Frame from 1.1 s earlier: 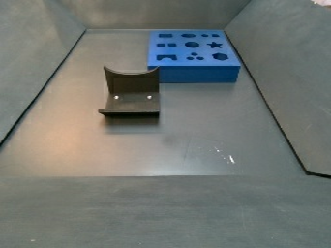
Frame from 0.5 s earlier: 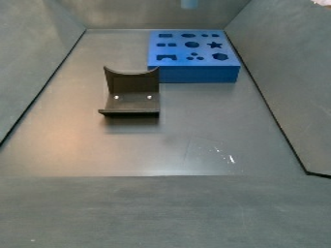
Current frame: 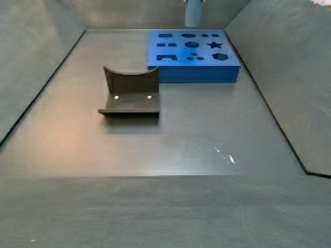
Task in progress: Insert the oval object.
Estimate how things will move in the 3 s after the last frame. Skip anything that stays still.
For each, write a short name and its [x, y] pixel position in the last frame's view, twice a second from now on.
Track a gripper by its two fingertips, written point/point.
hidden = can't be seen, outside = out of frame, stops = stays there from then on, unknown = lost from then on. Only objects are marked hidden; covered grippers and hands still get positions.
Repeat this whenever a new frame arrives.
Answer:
light blue oval peg: [193, 10] [190, 18] [189, 18] [190, 18] [191, 18] [190, 23] [192, 33]
robot gripper: [185, 2]/[204, 2] [181, 13]/[199, 13] [180, 14]/[199, 14] [182, 15]/[200, 15] [183, 15]/[201, 15] [182, 20]/[200, 20] [185, 30]/[202, 30]

